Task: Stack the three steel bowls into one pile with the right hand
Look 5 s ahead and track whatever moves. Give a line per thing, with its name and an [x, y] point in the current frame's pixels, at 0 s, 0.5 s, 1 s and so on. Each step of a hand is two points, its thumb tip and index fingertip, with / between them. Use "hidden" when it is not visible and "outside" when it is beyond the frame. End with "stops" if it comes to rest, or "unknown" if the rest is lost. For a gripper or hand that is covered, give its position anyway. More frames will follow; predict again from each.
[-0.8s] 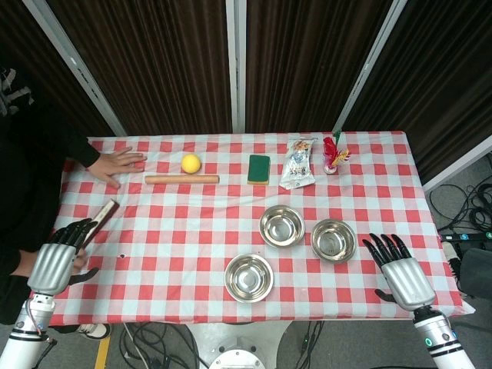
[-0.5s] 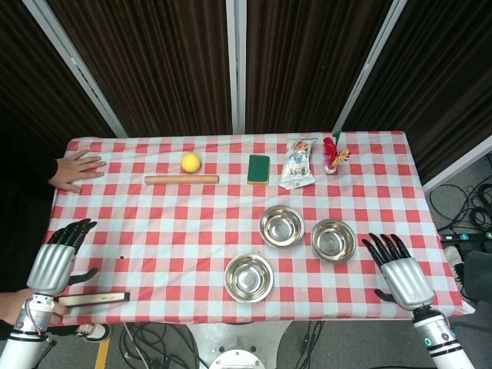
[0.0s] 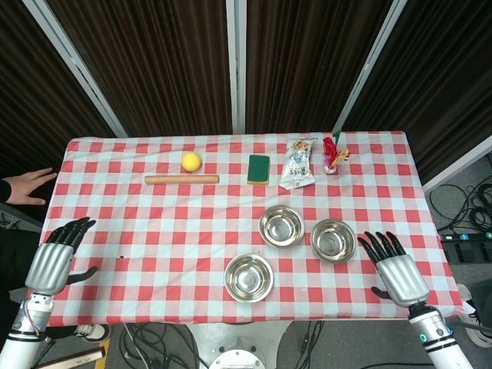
steel bowl: [333, 241] [333, 241] [333, 241] [332, 237] [335, 231] [309, 225] [283, 222] stops
flat wooden stick with dark edge: [71, 361] [5, 277] hidden hidden hidden hidden hidden hidden hidden hidden hidden
left robot hand: [96, 268]/[95, 221] [93, 268]/[91, 221] [89, 267]/[86, 220] [88, 267]/[85, 220] [89, 267]/[85, 220] [86, 266]/[82, 218] [84, 264]/[79, 217] [81, 263]/[75, 216] [75, 261]/[68, 214] [72, 260]/[64, 213] [69, 260]/[62, 213]
right robot hand: [372, 288]/[358, 238] [359, 275]/[343, 233] [344, 270]/[330, 237] [335, 262]/[324, 241] [335, 254]/[326, 237] [313, 247]/[303, 231] [290, 242]/[279, 224] [286, 254]/[269, 230] [272, 278]/[255, 260] [265, 290]/[250, 276] [262, 288]/[246, 276]

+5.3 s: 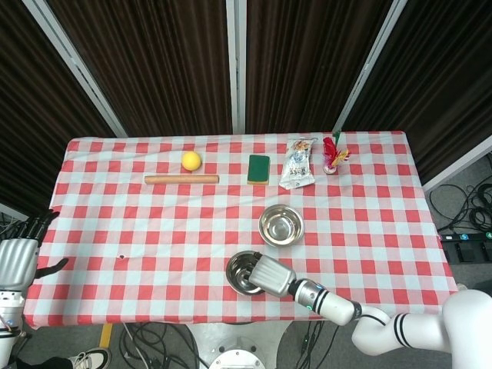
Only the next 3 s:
steel bowl: [249, 273] [250, 268] [248, 261] [273, 227] [283, 220] stops
left robot hand: [68, 259]/[59, 213] [68, 259]/[59, 213] [67, 259]/[58, 212] [71, 259]/[62, 212] [72, 259]/[63, 212] [74, 257]/[66, 210] [78, 254]/[73, 207]
right robot hand: [259, 287]/[244, 275] [257, 283]/[242, 272] [254, 278]/[240, 265] [277, 244]/[264, 229] [289, 238]/[273, 216] [317, 242]/[297, 206] [377, 248]/[363, 197]

